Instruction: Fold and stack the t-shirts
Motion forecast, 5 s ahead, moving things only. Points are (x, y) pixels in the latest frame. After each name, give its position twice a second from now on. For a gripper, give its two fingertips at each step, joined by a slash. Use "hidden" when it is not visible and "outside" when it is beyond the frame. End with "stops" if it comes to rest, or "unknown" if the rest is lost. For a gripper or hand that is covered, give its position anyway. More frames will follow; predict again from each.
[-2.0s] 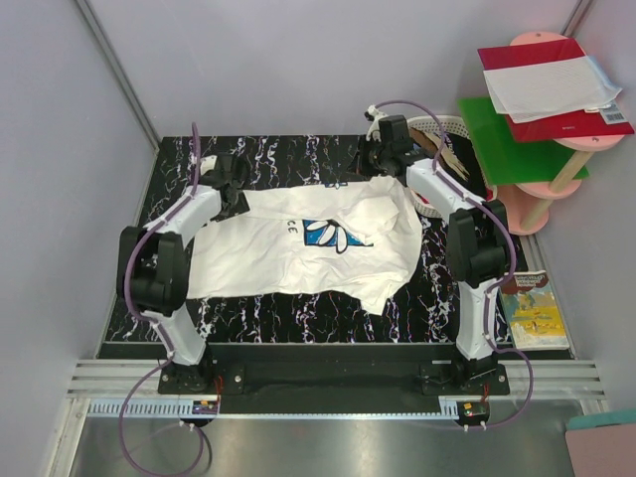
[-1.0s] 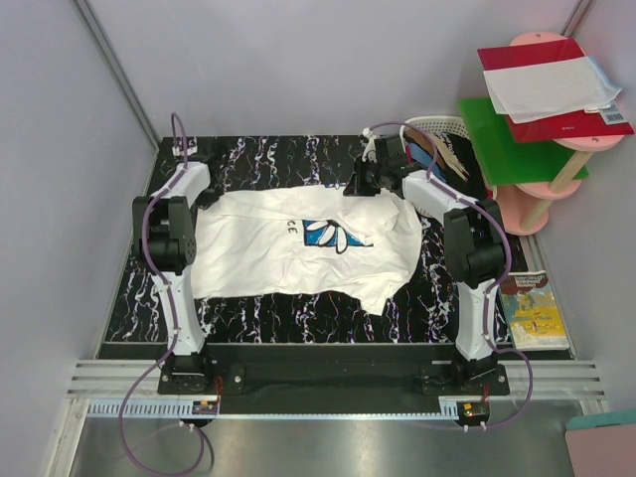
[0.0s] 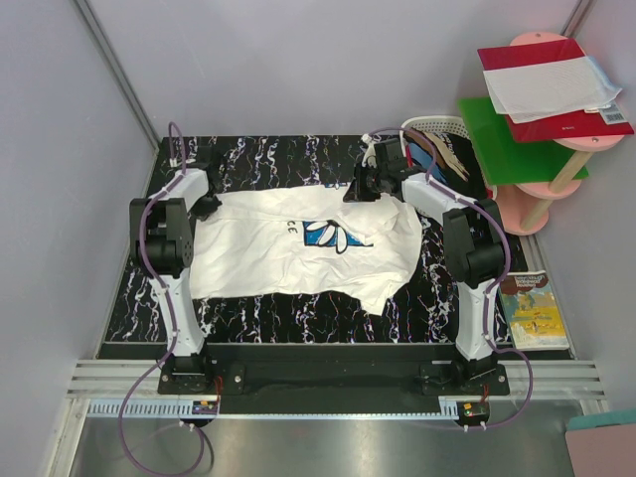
white t-shirt with blue daisy print: (308, 241) (306, 247) (306, 247) (306, 247) (307, 237) (306, 232) stops
robot's left gripper: (202, 219)/(202, 219) (184, 240)/(206, 226) (203, 200)/(203, 200) (218, 229)/(218, 229) (222, 220)/(222, 220) (224, 196)/(225, 196) (205, 198)/(227, 183) (211, 228)/(233, 213) (211, 230)/(233, 215) (212, 238)/(235, 223) (215, 257)/(241, 242)
robot's right gripper: (345, 200)/(345, 200) (345, 203)/(345, 203) (344, 208)/(344, 208) (346, 209)/(346, 209) (350, 205)/(350, 205) (350, 196)/(351, 196) (359, 183)/(387, 182) (353, 217)/(377, 217) (356, 225)/(356, 225) (353, 217)/(363, 217) (364, 245)/(386, 247)

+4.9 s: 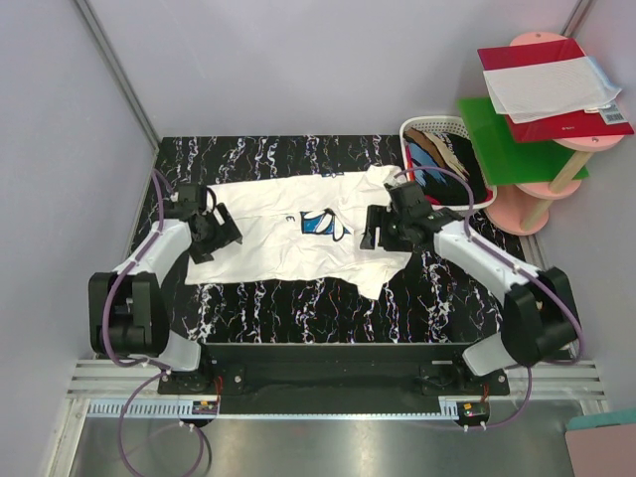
robot's left gripper: (214, 257)/(240, 241) (212, 262)/(239, 247) (210, 264)/(238, 249) (200, 266)/(228, 250) (185, 269)/(214, 258) (199, 274)/(199, 274) (184, 274)/(214, 267) (180, 278)/(210, 272) (197, 281)/(197, 281) (187, 282)/(215, 272) (209, 228)/(209, 228)
robot's right gripper: (362, 246)/(385, 248) (373, 273)/(385, 276) (367, 283)/(378, 287) (368, 283)/(368, 283) (370, 270)/(370, 270) (373, 263)/(373, 263) (377, 258)/(377, 258) (377, 257)/(377, 257) (378, 255)/(378, 255) (383, 253)/(383, 253) (382, 263)/(382, 263)

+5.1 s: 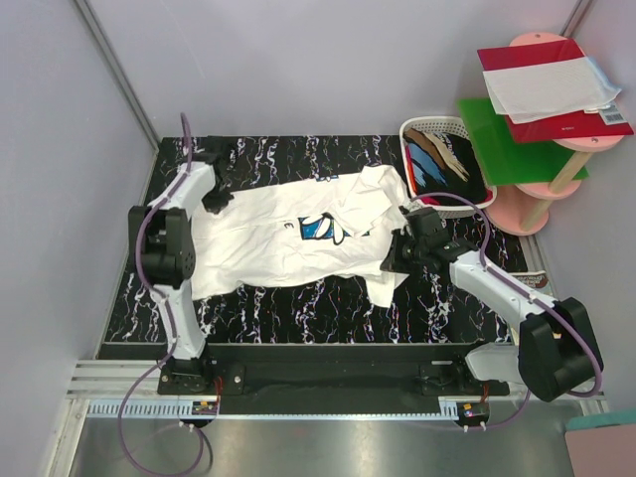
robot's left gripper: (215, 212)/(215, 212) (228, 204)/(228, 204) (231, 187)/(231, 187) (213, 188)/(241, 176) (173, 260)/(205, 248) (183, 290)/(203, 280) (184, 291)/(205, 279) (196, 282)/(197, 281) (197, 281)/(197, 281) (197, 281)/(197, 281) (195, 265)/(195, 265)
robot's right gripper: (382, 267)/(382, 267) (380, 272)/(380, 272) (377, 271)/(377, 271) (376, 270)/(377, 270) (374, 265)/(375, 265) (376, 260)/(377, 260) (373, 260)/(382, 260) (375, 271)/(384, 273) (375, 286)/(384, 289) (372, 284)/(372, 284) (374, 269)/(374, 269)

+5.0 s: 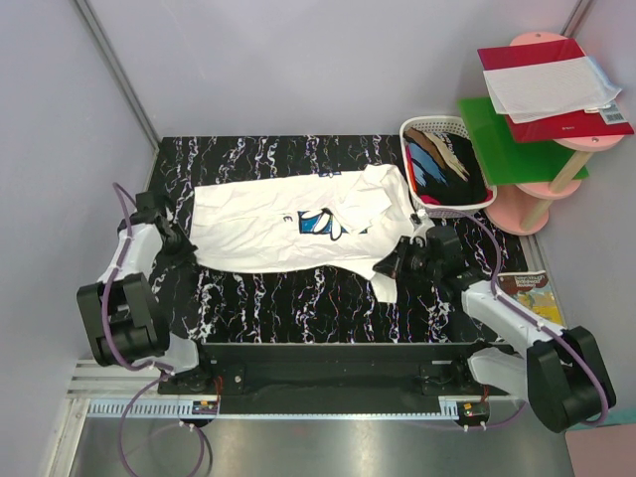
robot's left gripper: (195, 263)/(195, 263) (198, 234)/(198, 234) (205, 229)/(205, 229) (200, 260)/(200, 260) (202, 278)/(202, 278) (209, 258)/(209, 258) (206, 254)/(211, 249) (198, 262)/(222, 240) (198, 260)/(220, 240) (192, 243)/(216, 220) (228, 218)/(228, 218)
robot's right gripper: (375, 268)/(375, 268) (375, 254)/(375, 254) (370, 238)/(370, 238) (370, 242)/(370, 242) (369, 246)/(369, 246) (368, 242)/(368, 242) (367, 241)/(367, 241) (365, 223)/(365, 223) (362, 198)/(362, 198) (353, 186)/(376, 187) (380, 188)/(380, 188)

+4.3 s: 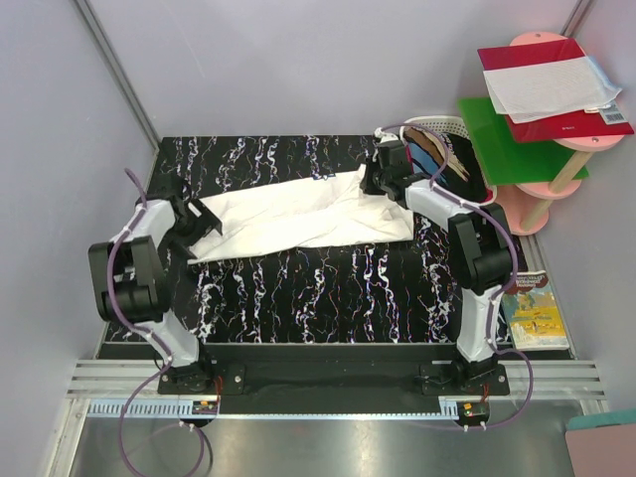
white t-shirt with blue daisy print: (303, 215) (303, 215) (302, 215) (302, 214) (303, 219) (303, 224) (303, 227) (298, 228) (296, 231) (297, 241) (304, 245)
robot's left gripper: (196, 256)/(220, 234) (211, 217)/(218, 210) (233, 219)/(233, 219) (210, 217)/(210, 217) (215, 260)/(215, 260) (268, 285)/(268, 285) (276, 262)/(285, 263) (282, 234)/(282, 234) (243, 254)/(243, 254) (238, 281)/(238, 281) (272, 296)/(272, 296)
robot's right gripper: (362, 186)/(364, 186) (364, 190)/(387, 190) (380, 214)/(380, 214) (367, 216)/(367, 216) (359, 195)/(359, 195) (342, 170)/(342, 170) (341, 178)/(341, 178) (369, 175)/(369, 175) (385, 186)/(385, 186) (374, 174)/(374, 174) (365, 171)/(365, 171)

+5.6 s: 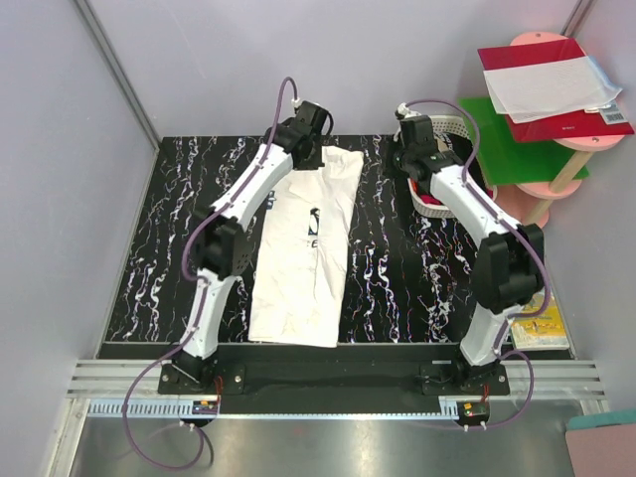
robot's left gripper: (310, 168)/(310, 168) (270, 219)/(298, 212) (290, 283)/(307, 281) (304, 310)/(321, 310) (319, 324)/(319, 324) (302, 326)/(302, 326) (270, 348)/(300, 344) (280, 306)/(289, 306) (267, 265)/(267, 265) stops
robot's right gripper: (379, 172)/(379, 172) (382, 232)/(386, 233) (380, 253)/(390, 255) (381, 258)/(390, 260) (380, 259)/(389, 262) (377, 261)/(385, 263) (355, 275)/(372, 280) (357, 257)/(357, 257) (326, 190)/(326, 190) (331, 197)/(331, 197) (336, 192)/(336, 192)

